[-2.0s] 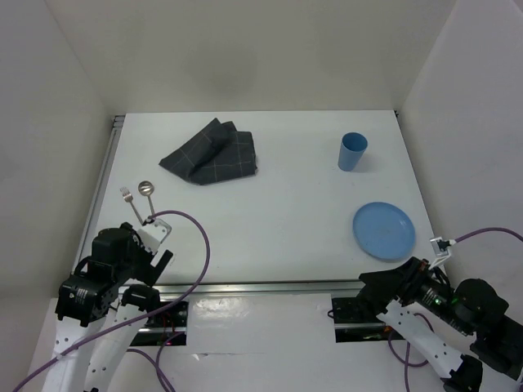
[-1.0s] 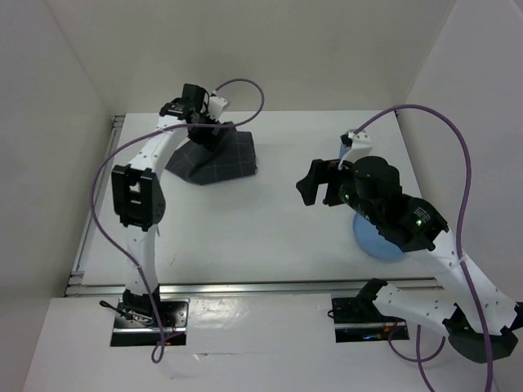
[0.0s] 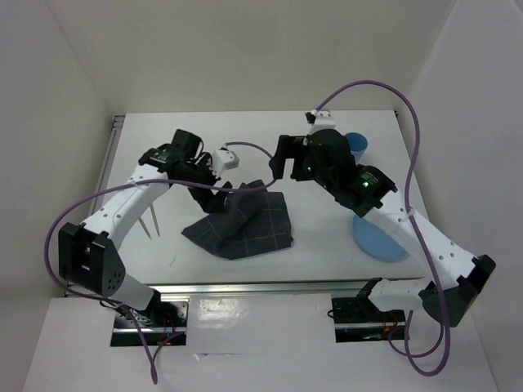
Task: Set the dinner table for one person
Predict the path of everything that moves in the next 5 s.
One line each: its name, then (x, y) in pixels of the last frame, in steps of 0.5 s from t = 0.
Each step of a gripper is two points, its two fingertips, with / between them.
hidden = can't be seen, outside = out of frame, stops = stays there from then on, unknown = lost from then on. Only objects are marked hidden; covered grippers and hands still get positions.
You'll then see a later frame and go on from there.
dark checked cloth placemat: (243, 223) (243, 223) (243, 223) (243, 223) (243, 223) (247, 217) (244, 186) (224, 150) (214, 182) stops
robot's left gripper: (211, 191)/(224, 210) (177, 233)/(192, 245) (179, 233)/(194, 242) (174, 229)/(190, 239) (176, 231)/(190, 237) (190, 239)/(192, 240) (192, 147)/(192, 147) (185, 192)/(199, 206) (157, 203)/(177, 213) (181, 176)/(201, 188) (186, 185)/(186, 185)
robot's right gripper: (273, 162)/(302, 161) (240, 186)/(264, 185) (234, 191)/(255, 190) (243, 158)/(264, 158) (246, 180)/(265, 183) (247, 199)/(248, 199) (257, 113)/(257, 113) (271, 170)/(289, 166) (275, 201)/(293, 203) (254, 224)/(270, 224) (253, 230)/(256, 230)

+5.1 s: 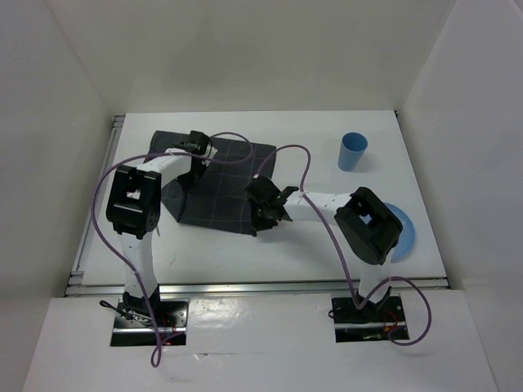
dark checked cloth placemat: (214, 182) (225, 186) (230, 169) (242, 139) (251, 163) (244, 208) (239, 223) (240, 219) (247, 203) (250, 199) (251, 200)
robot's left gripper: (185, 187)/(185, 187) (161, 189)/(161, 189) (163, 165)/(163, 165) (177, 111)/(177, 111) (182, 192)/(182, 192) (168, 230)/(171, 231) (149, 216)/(161, 223) (183, 209)/(192, 215) (193, 199)/(202, 204) (195, 199)/(208, 205) (184, 180)/(200, 187)
robot's right gripper: (255, 229)/(255, 229) (288, 212)/(288, 212) (289, 170)/(289, 170) (313, 91)/(313, 91) (308, 193)/(308, 193) (307, 234)/(316, 239) (307, 232)/(316, 235) (302, 212)/(302, 212) (309, 191)/(309, 191) (310, 189)/(323, 194) (344, 210)/(364, 221)

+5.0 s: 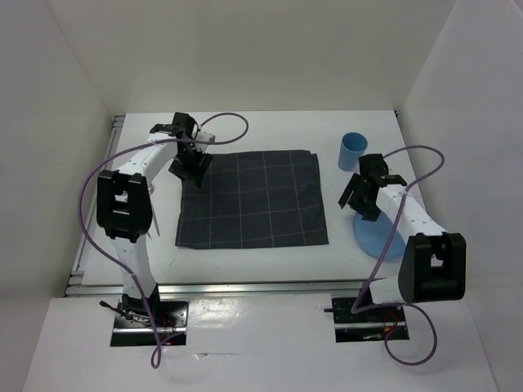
blue plate: (384, 231) (373, 232) (360, 233) (308, 213) (264, 200) (249, 201) stops
metal spoon: (150, 206) (150, 206) (150, 206) (150, 206) (150, 206) (150, 206) (150, 206) (151, 206) (157, 203) (166, 194) (164, 169)
robot's left gripper: (185, 180)/(200, 186) (179, 189)/(194, 195) (180, 183)/(195, 189) (162, 184)/(179, 188) (140, 192)/(158, 193) (140, 193)/(157, 194) (139, 193)/(158, 194) (148, 209)/(164, 211) (155, 211)/(155, 211) (167, 199)/(167, 199) (164, 162)/(164, 162)
robot's right gripper: (343, 207)/(362, 217) (347, 224)/(355, 229) (349, 226)/(349, 226) (262, 209)/(262, 209) (244, 213)/(244, 213) (231, 221)/(231, 221) (223, 228)/(239, 212) (220, 200)/(243, 188) (226, 199)/(250, 189) (220, 207)/(242, 195) (166, 194)/(184, 182)

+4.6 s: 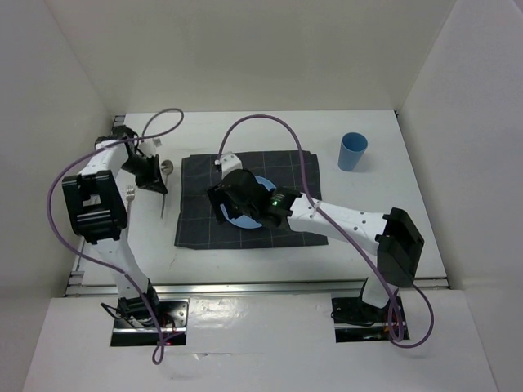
metal spoon: (165, 185) (164, 166) (180, 153) (226, 149) (273, 145) (297, 181) (295, 201) stops
robot's left gripper: (167, 192)/(167, 192) (165, 162)/(165, 162) (171, 170)/(171, 170) (168, 170)/(175, 167) (139, 165)/(159, 163) (141, 185)/(160, 183) (141, 185)/(160, 184) (141, 185)/(160, 184) (142, 186)/(161, 185) (126, 206)/(152, 209) (113, 222)/(135, 224)
robot's right gripper: (214, 209)/(235, 197) (166, 194)/(183, 183) (166, 192)/(174, 189) (178, 190)/(178, 190) (264, 169)/(264, 170) (294, 212)/(294, 212) (294, 221)/(294, 221) (293, 218)/(297, 222) (296, 216)/(302, 221) (297, 197)/(318, 208) (297, 193)/(320, 201)

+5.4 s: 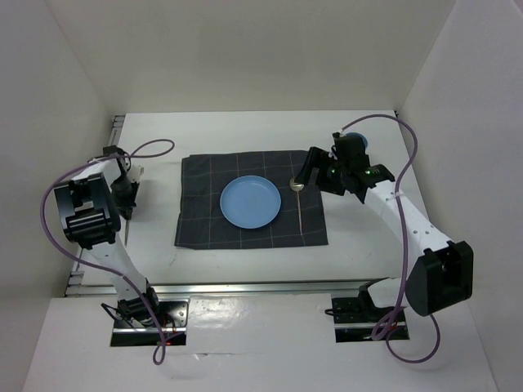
metal fork: (128, 213) (135, 211) (149, 198) (194, 194) (204, 204) (203, 203) stops
blue cup: (352, 152) hidden (352, 152) (352, 152) (352, 152) (352, 152) (352, 152) (352, 152) (344, 148) (316, 147) (287, 150)
robot's left gripper: (128, 217)/(130, 217) (137, 217)/(137, 217) (145, 201)/(145, 201) (198, 197)/(198, 197) (204, 209)/(204, 209) (198, 207)/(202, 207) (191, 203)/(204, 202) (171, 186)/(185, 185) (160, 199)/(173, 198) stops
robot's right gripper: (296, 180)/(320, 188) (303, 177)/(327, 185) (305, 176)/(329, 184) (308, 177)/(333, 186) (314, 178)/(339, 188) (314, 178)/(340, 188) (335, 154)/(360, 167) (358, 145)/(380, 158) (363, 155)/(363, 156) (306, 138)/(307, 138) (298, 145)/(299, 145)

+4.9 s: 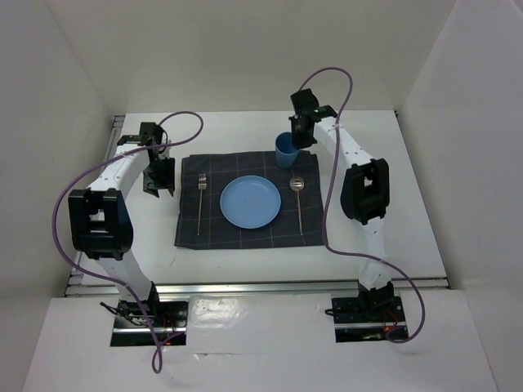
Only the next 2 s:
robot's left gripper: (159, 196)/(172, 195) (160, 197)/(173, 196) (157, 199)/(171, 198) (115, 194)/(130, 192) (105, 201)/(121, 197)
robot's right gripper: (298, 147)/(299, 147) (289, 149)/(309, 148) (321, 125)/(349, 129) (375, 188)/(403, 202) (371, 185)/(398, 200)

